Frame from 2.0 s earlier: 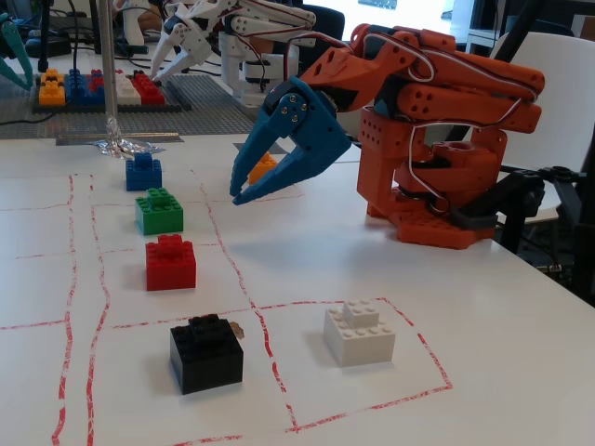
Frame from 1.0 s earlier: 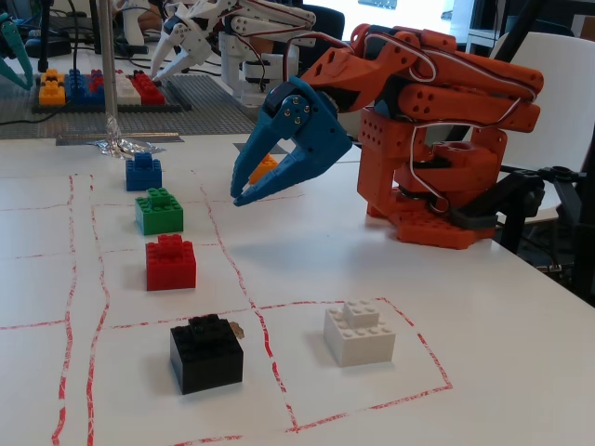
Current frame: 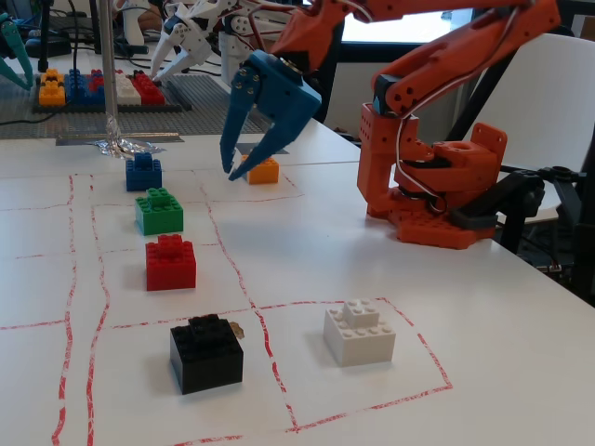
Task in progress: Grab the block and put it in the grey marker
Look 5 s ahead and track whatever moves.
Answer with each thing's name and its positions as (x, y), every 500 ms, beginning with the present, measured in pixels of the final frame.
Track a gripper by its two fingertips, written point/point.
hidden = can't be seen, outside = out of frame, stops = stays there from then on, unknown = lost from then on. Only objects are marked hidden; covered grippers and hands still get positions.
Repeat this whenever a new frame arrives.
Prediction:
blue toy block: (143, 173) (144, 173) (146, 172) (149, 170) (152, 169) (150, 170) (149, 170) (142, 171) (133, 170) (171, 159) (188, 109)
blue robot gripper: (227, 172)/(230, 179) (188, 156)/(192, 163) (173, 155)/(178, 163) (145, 128)/(154, 151) (152, 134)/(161, 164) (147, 140)/(156, 169) (144, 152)/(151, 173) (135, 160)/(139, 170) (125, 157)/(127, 164) (163, 146)/(166, 153) (177, 96)/(190, 104)

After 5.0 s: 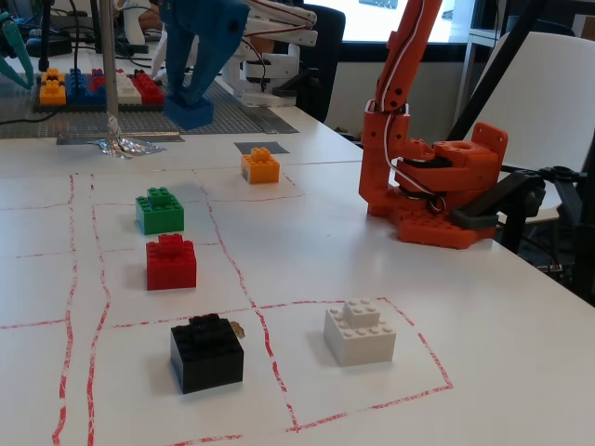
blue toy block: (188, 109) (217, 118) (246, 127) (264, 134) stops
blue robot gripper: (177, 96)/(190, 104) (207, 105)/(223, 111) (237, 115)/(257, 118) (252, 117)/(281, 119) (243, 108)/(289, 111) (225, 99)/(287, 103) (217, 106)/(240, 108) (210, 111)/(216, 118) (218, 144)/(222, 152) (226, 177)/(228, 185) (229, 191)/(231, 200)

